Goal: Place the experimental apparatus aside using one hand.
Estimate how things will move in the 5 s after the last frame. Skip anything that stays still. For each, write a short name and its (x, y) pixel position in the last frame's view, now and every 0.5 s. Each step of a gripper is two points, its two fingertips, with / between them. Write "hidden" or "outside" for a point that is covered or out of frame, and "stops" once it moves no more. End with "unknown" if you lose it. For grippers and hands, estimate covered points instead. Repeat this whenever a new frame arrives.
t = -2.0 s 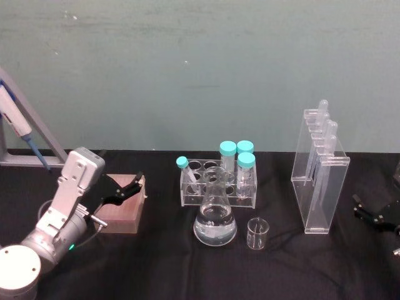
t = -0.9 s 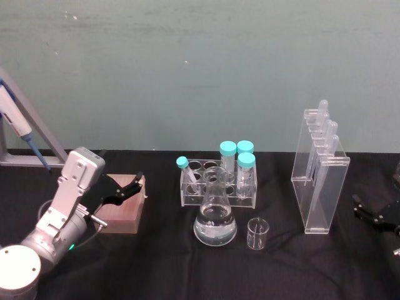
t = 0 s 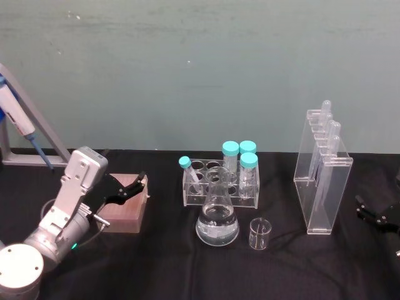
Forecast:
robot's right gripper: (360, 201)/(399, 182) (365, 198)/outside (365, 195)/outside (351, 192)/(397, 179) (338, 180)/(384, 169) (328, 166)/(374, 157) (317, 154)/(363, 147) (314, 147)/(359, 142) (311, 149)/(355, 144) (308, 150)/(351, 146) (308, 150)/(350, 147)

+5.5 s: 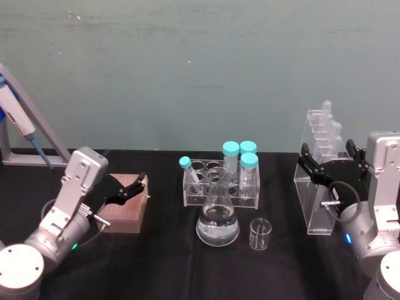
robot's right gripper: (306, 149)/(349, 145) (306, 148)/(349, 144) (306, 148)/(349, 145) (306, 149)/(348, 145) (306, 148)/(347, 144) (306, 148)/(347, 145) (311, 147)/(342, 144) (313, 147)/(339, 144) (314, 147)/(340, 144) (318, 146)/(344, 144) (320, 143)/(346, 142)

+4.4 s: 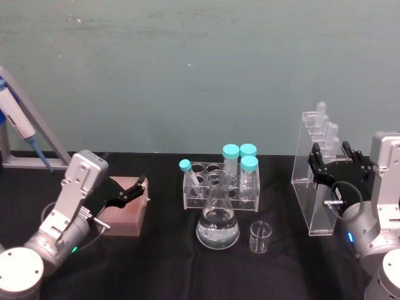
clear acrylic dropper rack: (320, 171) (323, 170) (326, 167) (329, 165) (333, 162) (340, 160) (349, 159) (358, 157) (367, 157) (376, 157) (386, 157)
robot's right gripper: (318, 146)/(344, 145) (320, 144)/(346, 143) (323, 142)/(349, 141) (326, 139)/(353, 139) (332, 136)/(359, 136) (340, 135)/(367, 134) (349, 134)/(377, 133) (359, 132)/(386, 131) (370, 132)/(397, 131) (380, 131)/outside (391, 130)/outside

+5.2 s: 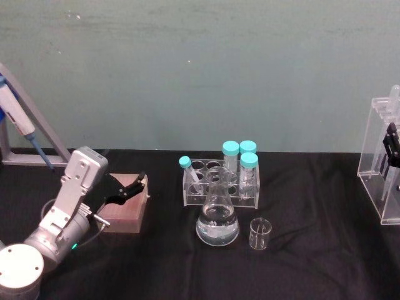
clear acrylic dropper rack: (390, 157) (394, 157) (398, 158) (399, 159) (396, 161) (393, 163) stops
robot's right gripper: (394, 130)/outside (399, 130)/outside outside outside outside outside outside outside outside (399, 141)/outside (394, 142)/outside

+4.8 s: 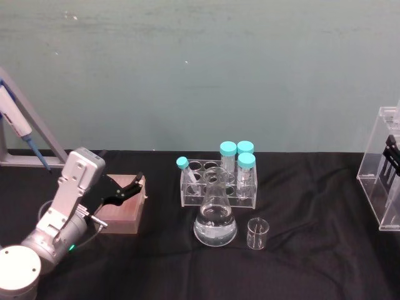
robot's right gripper: (394, 142)/outside (394, 142)/outside (394, 142)/outside (394, 145)/outside (399, 144)/outside outside (386, 129)/outside (350, 135)/(396, 120) (323, 155)/(363, 138) (308, 176)/(345, 157) (294, 195)/(328, 173)

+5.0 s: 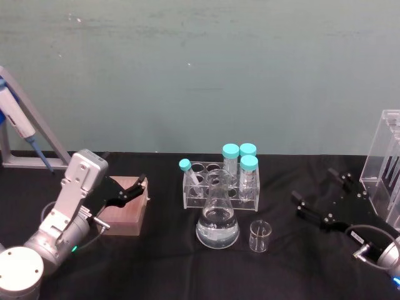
robot's right gripper: (294, 195)/(328, 173) (285, 213)/(315, 188) (279, 224)/(306, 198) (274, 233)/(297, 206) (274, 234)/(296, 206) (274, 234)/(296, 206) (275, 236)/(296, 208) (271, 240)/(291, 210) (265, 242)/(284, 211) (262, 240)/(280, 209) (258, 241)/(275, 210)

